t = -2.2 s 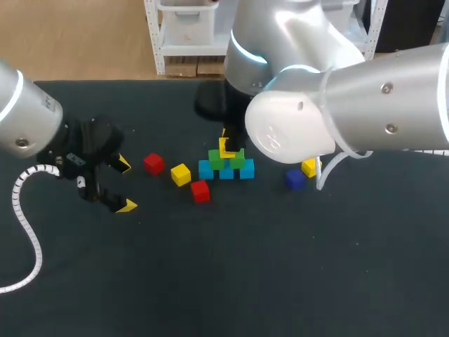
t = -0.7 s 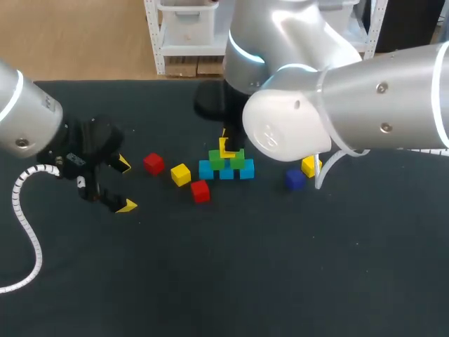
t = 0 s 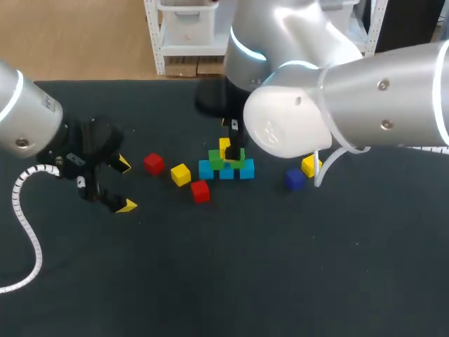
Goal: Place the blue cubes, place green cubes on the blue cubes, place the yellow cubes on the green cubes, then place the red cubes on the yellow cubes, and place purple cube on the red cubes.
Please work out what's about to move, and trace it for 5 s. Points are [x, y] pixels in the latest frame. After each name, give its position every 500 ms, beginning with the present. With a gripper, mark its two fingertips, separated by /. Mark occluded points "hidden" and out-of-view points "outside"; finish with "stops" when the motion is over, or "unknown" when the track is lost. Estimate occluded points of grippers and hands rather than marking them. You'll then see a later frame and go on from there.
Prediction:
yellow cube: [311, 166] [311, 166] [311, 166] [311, 166] [311, 166] [311, 166] [311, 166] [308, 156] [291, 136] [270, 135] [255, 136]
robot's right gripper: [229, 159]/[228, 126] [269, 140]/[257, 108] [325, 147]/[304, 118] [338, 167]/[314, 139] [335, 175]/[310, 148] [324, 169]/[308, 153] [318, 169]/[307, 158] [314, 157]/[307, 148] [292, 137]/[289, 128] [271, 138]/[270, 128] [258, 139]/[256, 129]

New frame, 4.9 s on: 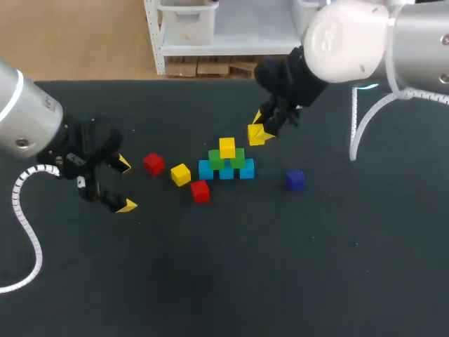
yellow cube: [256, 135] [252, 139] [247, 144] [245, 145] [243, 146] stops
robot's right gripper: [259, 138]/[257, 127] [253, 144]/[252, 133] [250, 147]/[248, 136] [247, 148]/[246, 138] [246, 149]/[244, 138] [245, 150]/[244, 139] [245, 150]/[243, 140] [245, 150]/[243, 140] [244, 150]/[242, 140] [244, 152]/[242, 140] [247, 157]/[243, 129]

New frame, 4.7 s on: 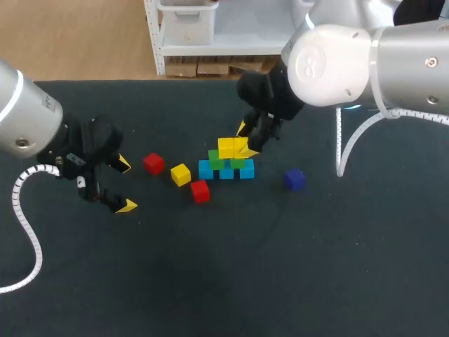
yellow cube: [180, 175] [180, 175] [180, 175] [180, 175] [180, 175] [180, 175] [180, 175] [180, 175] [181, 174] [180, 170] [169, 163]
red cube: [200, 192] [200, 192] [200, 192] [200, 192] [200, 192] [200, 192] [200, 192] [206, 193] [228, 199] stops
robot's left gripper: [126, 170]/[131, 206] [126, 170]/[131, 206] [126, 170]/[131, 206] [126, 170]/[131, 206] [133, 157]/[138, 194] [161, 157]/[172, 191] [171, 158]/[187, 189] [168, 160]/[184, 189] [170, 162]/[180, 181] [174, 167]/[180, 177] [172, 163]/[175, 174]
robot's right gripper: [244, 153]/[242, 138] [256, 150]/[251, 120] [307, 134]/[299, 107] [329, 136]/[316, 109] stops

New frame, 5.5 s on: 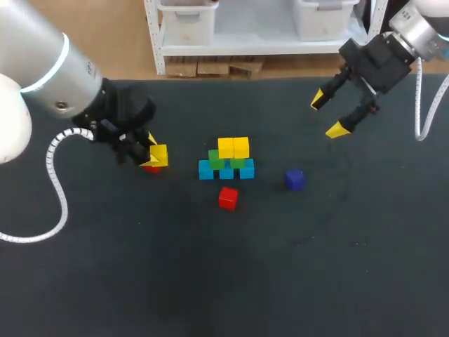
yellow cube: [159, 155] [178, 148] [193, 144] [201, 145] [207, 146] [209, 147] [210, 147] [210, 148] [210, 148] [195, 158] [159, 168]
robot's left gripper: [153, 148]/[154, 160] [176, 140]/[177, 152] [189, 137]/[189, 149] [197, 139]/[198, 150] [202, 141]/[203, 152] [204, 141]/[205, 152] [204, 141]/[205, 152] [205, 141]/[206, 152] [205, 142]/[206, 153] [204, 136]/[206, 157] [198, 127]/[201, 158]

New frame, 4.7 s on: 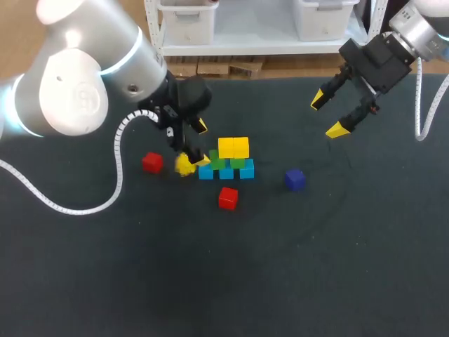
yellow cube: [185, 164] [159, 168] [159, 168] [159, 168] [159, 168] [159, 169] [160, 169] [164, 162] [176, 147] [193, 143] [201, 146]
red cube: [152, 163] [147, 159] [147, 159] [145, 159] [143, 159] [138, 162] stops
robot's left gripper: [203, 131]/[206, 161] [185, 131]/[189, 162] [158, 150]/[163, 173] [167, 150]/[170, 170] [158, 155]/[160, 172] [148, 162]/[151, 179] [154, 164]/[155, 175] [155, 154]/[157, 164] [168, 138]/[169, 149] [187, 132]/[187, 143] [197, 138]/[197, 149]

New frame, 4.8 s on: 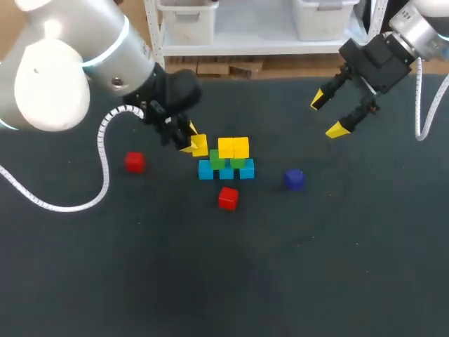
yellow cube: [199, 145] [203, 146] [207, 147] [210, 147] [212, 147] [211, 147] [212, 148] [174, 161] [144, 172] stops
robot's left gripper: [193, 136]/[193, 147] [198, 139]/[198, 150] [201, 138]/[201, 148] [204, 138]/[204, 149] [205, 139]/[205, 149] [205, 139]/[205, 150] [205, 140]/[205, 150] [205, 138]/[205, 152] [181, 142]/[182, 156] [154, 153]/[155, 169] [155, 158]/[156, 176]

